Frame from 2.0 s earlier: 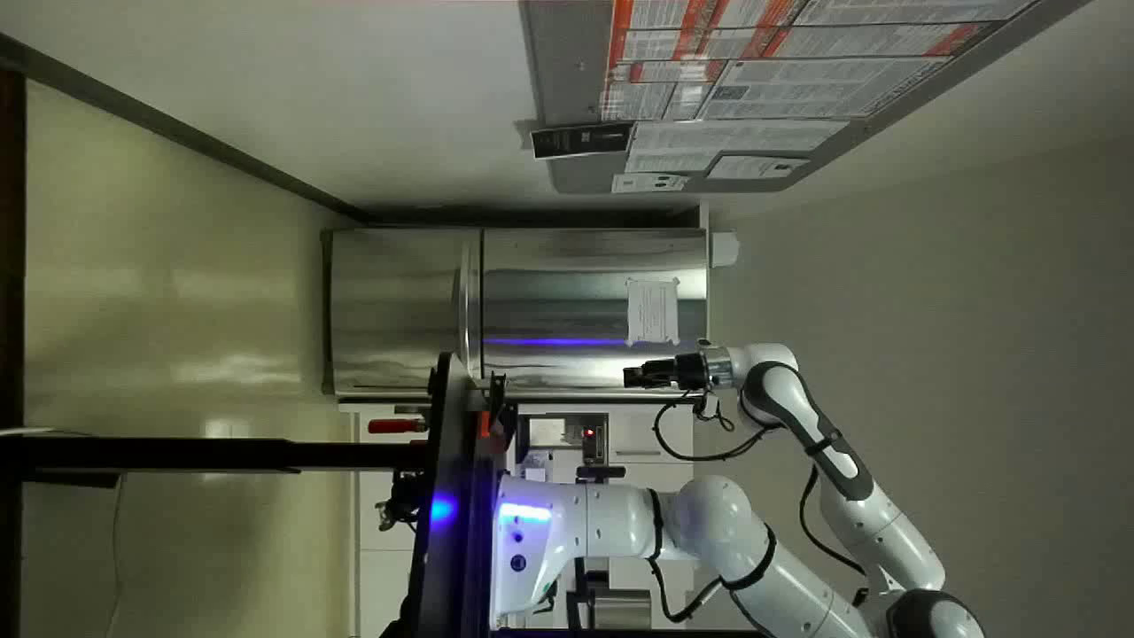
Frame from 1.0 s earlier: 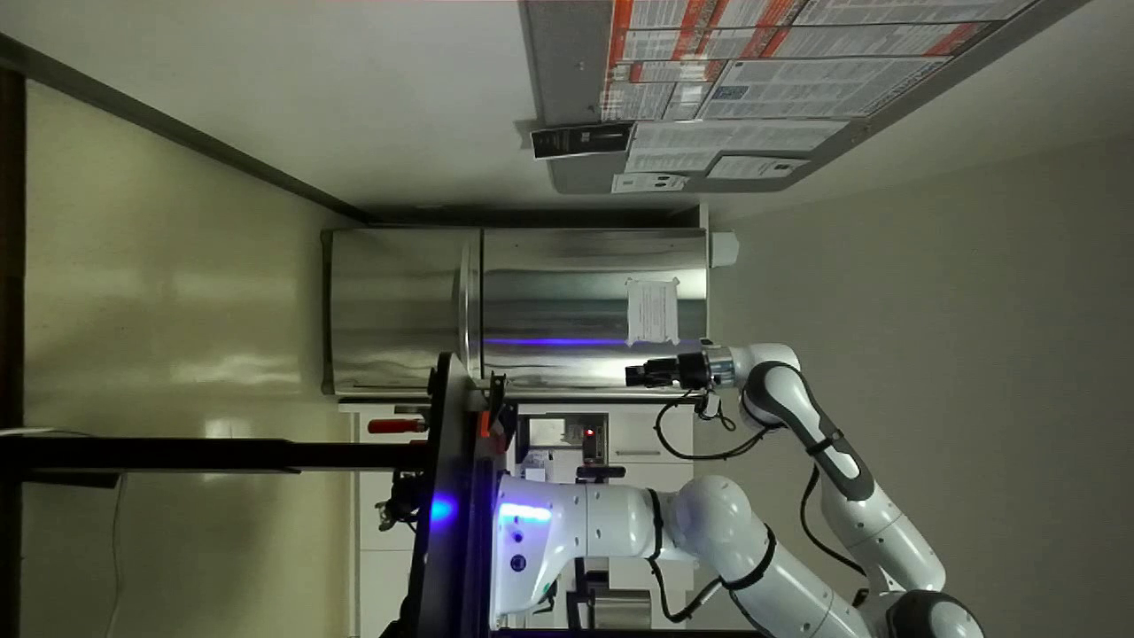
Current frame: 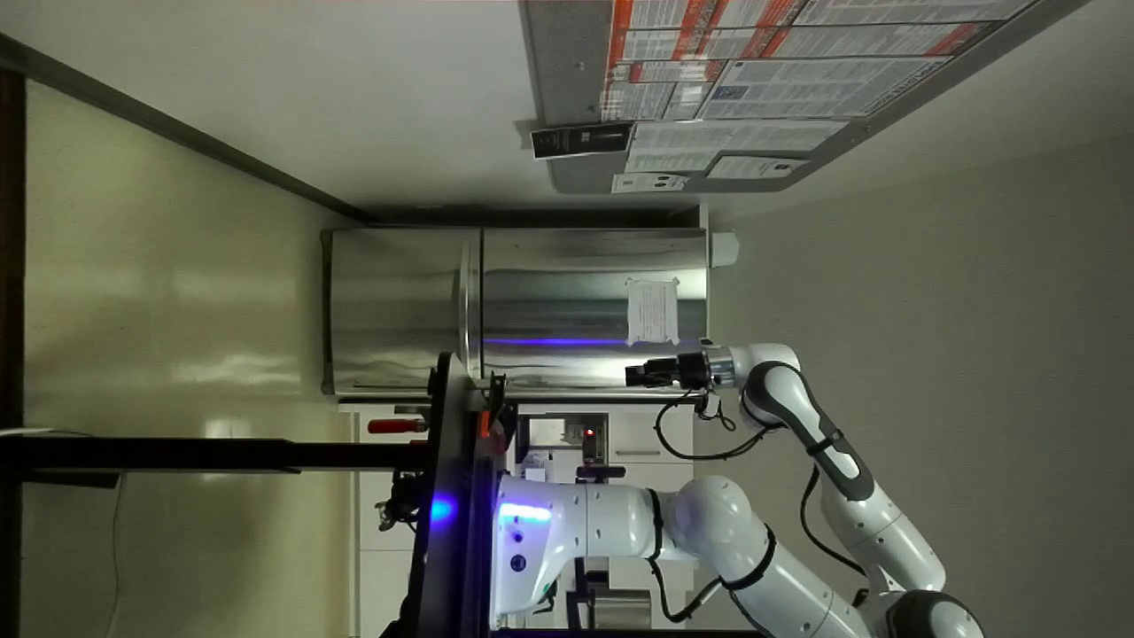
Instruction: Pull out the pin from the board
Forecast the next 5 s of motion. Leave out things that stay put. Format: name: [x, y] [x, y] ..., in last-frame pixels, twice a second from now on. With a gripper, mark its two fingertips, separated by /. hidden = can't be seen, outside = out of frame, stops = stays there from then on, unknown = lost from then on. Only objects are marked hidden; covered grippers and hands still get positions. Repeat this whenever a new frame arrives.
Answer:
gripper: [625, 379]/[625, 371] [624, 376]/[625, 367] [630, 334]/[643, 315] [635, 301]/[660, 274] [643, 274]/[674, 245] [659, 233]/[696, 215] [661, 214]/[701, 202] [660, 205]/[700, 197] [643, 202]/[682, 192] [639, 198]/[677, 187] [618, 191]/[656, 178]

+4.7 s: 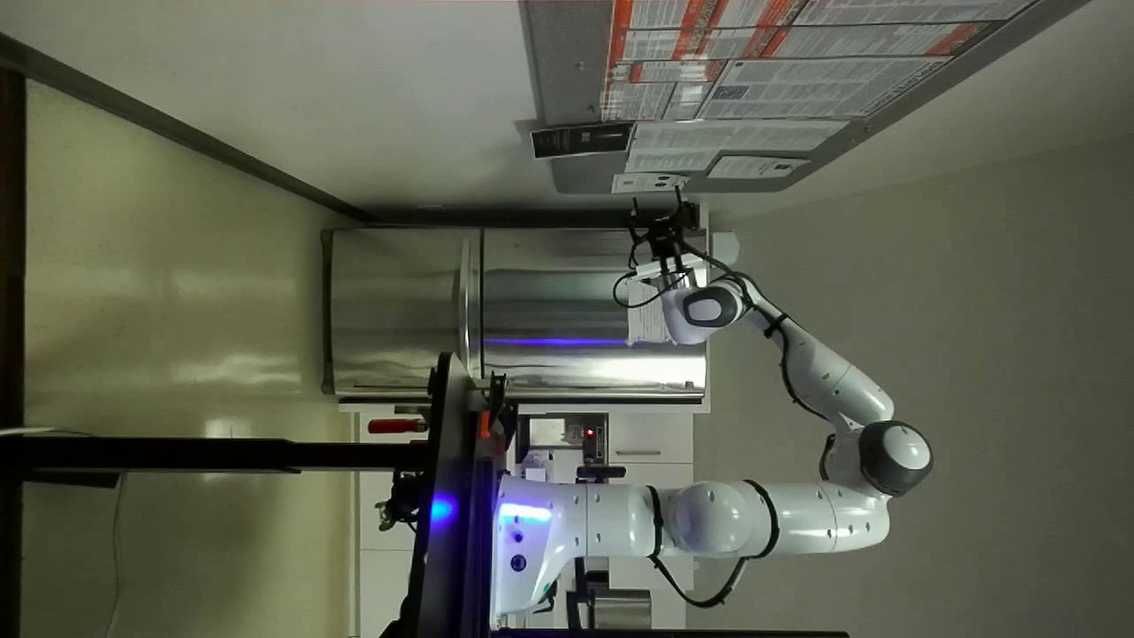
gripper: [634, 199]/[672, 187] [616, 173]/[654, 161] [613, 146]/[650, 136] [595, 138]/[631, 128] [591, 129]/[627, 120] [586, 126]/[621, 116] [585, 123]/[620, 113] [584, 121]/[619, 111] stops

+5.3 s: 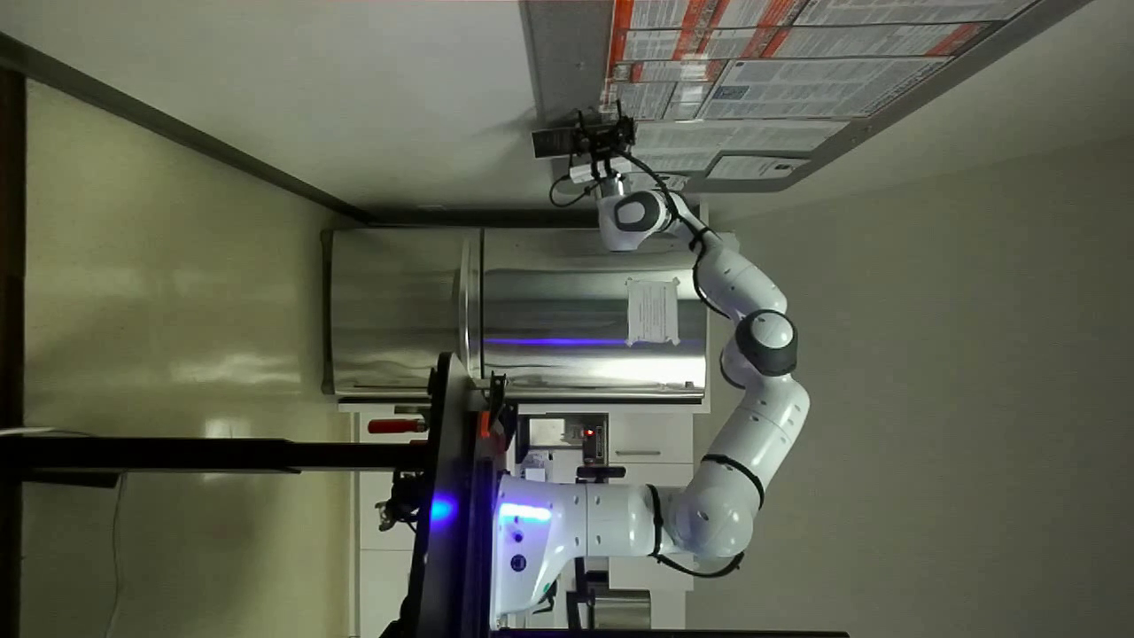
small push pin: [594, 108] [594, 108] [594, 108] [594, 108] [605, 118] [625, 137] [636, 176] [635, 235] [641, 278] [645, 302] [629, 312]
gripper: [581, 112]/[616, 102] [581, 111]/[616, 101] [585, 108]/[603, 102] [587, 108]/[594, 106] [590, 112]/[597, 110] [623, 136]/[630, 135] [631, 178]/[638, 176] [629, 236]/[635, 232] [637, 279]/[641, 276] [643, 300]/[648, 298] [627, 314]/[630, 312]

